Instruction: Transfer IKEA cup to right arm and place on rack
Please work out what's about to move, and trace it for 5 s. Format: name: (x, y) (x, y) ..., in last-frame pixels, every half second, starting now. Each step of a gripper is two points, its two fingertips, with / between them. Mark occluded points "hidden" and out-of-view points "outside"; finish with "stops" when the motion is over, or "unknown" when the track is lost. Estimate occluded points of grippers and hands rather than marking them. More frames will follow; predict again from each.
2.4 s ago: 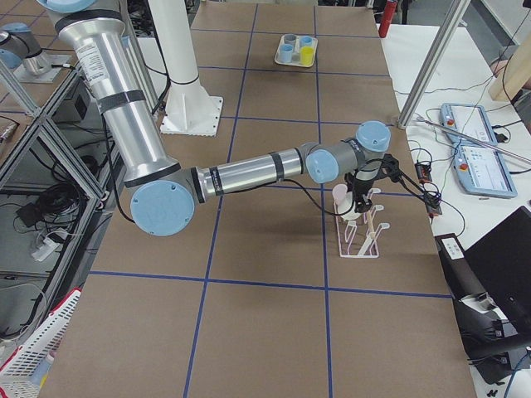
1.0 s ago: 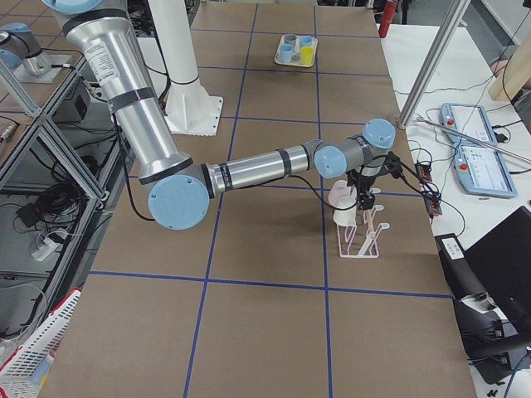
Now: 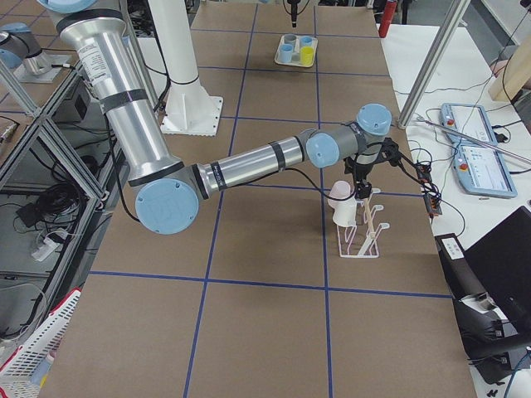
grey cup: (290, 41) (290, 41) (290, 41) (291, 34) (294, 23) (296, 17) (296, 23) (289, 26) (278, 27) (266, 29) (264, 31)
robot's left gripper: (293, 20)/(292, 27) (288, 28)/(286, 36) (286, 34)/(285, 40) (286, 39)/(286, 39) (292, 22)/(292, 22) (293, 7)/(293, 7) (294, 11)/(294, 11) (286, 27)/(286, 27) (274, 37)/(274, 37) (262, 35)/(262, 34) (254, 30)/(254, 30)
robot's right gripper: (347, 174)/(357, 197) (345, 174)/(355, 197) (338, 175)/(348, 198) (330, 173)/(339, 196) (328, 171)/(337, 194) (322, 158)/(329, 181) (309, 130)/(312, 153) (302, 94)/(301, 118) (290, 71)/(289, 97) (273, 48)/(273, 74) (259, 41)/(259, 64)

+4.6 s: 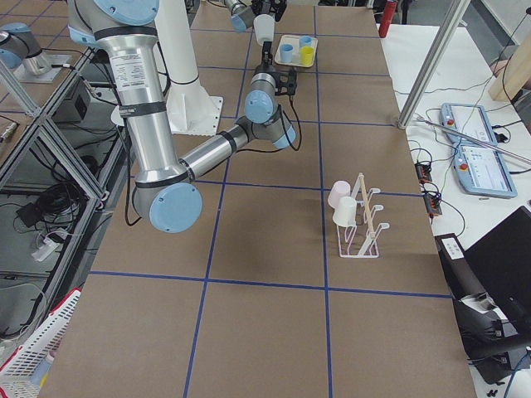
grey cup: (264, 29) (264, 32) (263, 34) (262, 36) (260, 36) (258, 37) (257, 37) (257, 38) (269, 51) (281, 65) (292, 78)
robot's left gripper: (260, 33)/(260, 33) (254, 31)/(255, 31) (258, 41)/(258, 41) (256, 41)/(256, 40) (254, 41)/(255, 41) (252, 43)/(252, 42) (252, 43)/(252, 43) (252, 43)/(252, 42) (258, 42)/(263, 30) (285, 39)/(293, 24) (309, 26)/(313, 20)
robot's right gripper: (270, 46)/(269, 70) (258, 40)/(258, 63) (257, 39)/(256, 62) (258, 34)/(257, 56) (258, 33)/(257, 55) (260, 33)/(258, 54) (260, 33)/(258, 52) (259, 34)/(258, 50) (260, 34)/(259, 50) (269, 47)/(270, 63) (289, 74)/(292, 91)

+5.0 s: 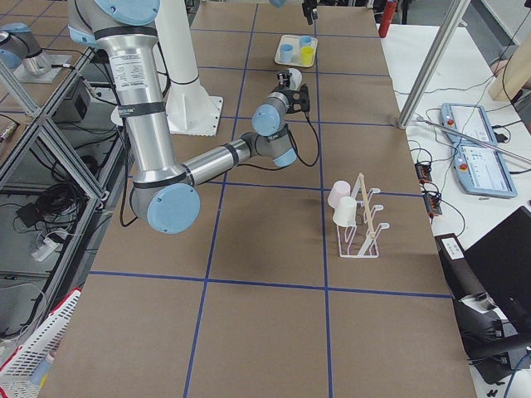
grey cup: (293, 79) hidden hidden (336, 197) (346, 204) (351, 209) (352, 211) (353, 213) (353, 219) (352, 224) (349, 228)
robot's left gripper: (309, 25)/(314, 20) (312, 12)/(313, 14) (311, 8)/(312, 14) stops
robot's right gripper: (290, 75)/(293, 92) (317, 97)/(320, 115) (331, 135)/(335, 154) (335, 179)/(343, 197) (341, 195)/(350, 212) (353, 200)/(363, 216) (351, 199)/(359, 215) (353, 200)/(362, 216) (352, 203)/(361, 219) (353, 211)/(362, 228) (350, 214)/(359, 231)

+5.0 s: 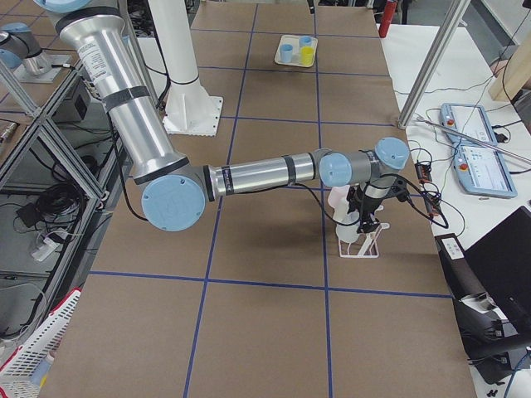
light blue cup: (305, 43) (305, 43) (305, 43) (305, 43) (305, 43) (308, 37) (310, 29) (313, 21) (309, 25) (303, 33) (295, 39)
robot's left gripper: (309, 8)/(310, 14) (309, 9)/(310, 16) (308, 17)/(309, 25) (304, 29)/(305, 36) (301, 35)/(301, 41) (300, 40)/(300, 42) (301, 35)/(301, 35) (310, 18)/(310, 18) (312, 11)/(312, 11) (307, 27)/(307, 27) (291, 39)/(291, 39)
robot's right gripper: (350, 215)/(359, 231) (349, 210)/(361, 232) (350, 197)/(363, 219) (345, 193)/(357, 216) (344, 192)/(356, 215) (344, 192)/(356, 214) (343, 184)/(354, 207) (340, 152)/(347, 173) (330, 115)/(332, 136) (319, 87)/(318, 110) (310, 66)/(307, 91)

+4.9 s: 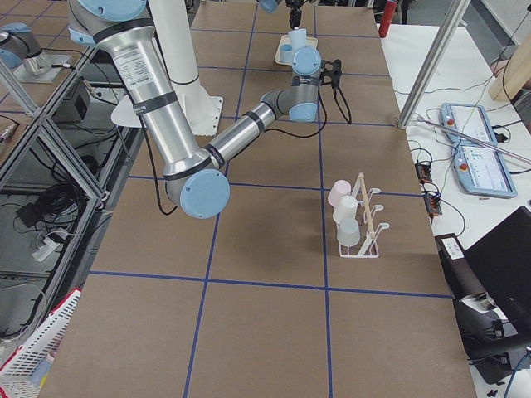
light blue cup: (298, 40) (286, 36) (276, 30) (268, 22) (266, 22) (264, 22) (263, 22) (261, 22) (261, 22) (261, 22) (267, 27)
robot's left gripper: (295, 38)/(295, 38) (281, 41)/(281, 41) (272, 34)/(273, 33) (264, 29)/(264, 28) (261, 27)/(262, 27) (260, 28)/(260, 28) (257, 29)/(257, 29) (256, 30)/(256, 29) (256, 31)/(256, 30) (256, 31)/(257, 30) (260, 30)/(263, 23)
robot's right gripper: (312, 72)/(310, 96) (298, 49)/(296, 74) (290, 31)/(287, 55) (279, 23)/(277, 47) (272, 19)/(271, 43) (268, 17)/(267, 40) (267, 16)/(266, 40) (267, 16)/(266, 39) (266, 16)/(266, 36) stops

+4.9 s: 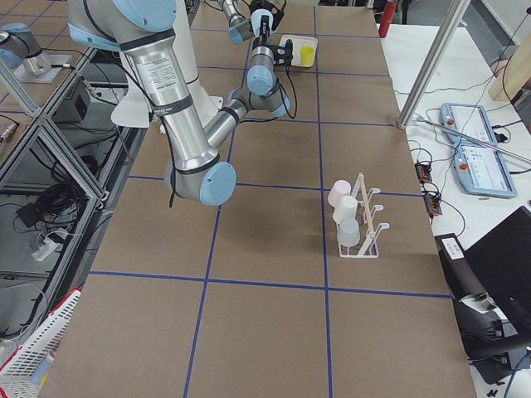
light blue cup: (261, 22) (284, 42) (307, 61) (328, 85) (346, 112) (364, 139) (376, 159) (377, 168) (380, 177) (380, 181) (379, 183)
robot's left gripper: (258, 30)/(260, 27) (272, 29)/(281, 8) (291, 25)/(298, 10) (306, 19)/(311, 11) (314, 14)/(317, 11) (314, 12)/(316, 11) stops
robot's right gripper: (266, 17)/(266, 34) (269, 19)/(269, 36) (301, 49)/(303, 65) (336, 80)/(340, 97) (363, 110)/(368, 128) (374, 141)/(380, 158) (381, 148)/(389, 164) (379, 159)/(386, 174) (382, 169)/(390, 184) (385, 173)/(393, 188) (383, 174)/(391, 189)

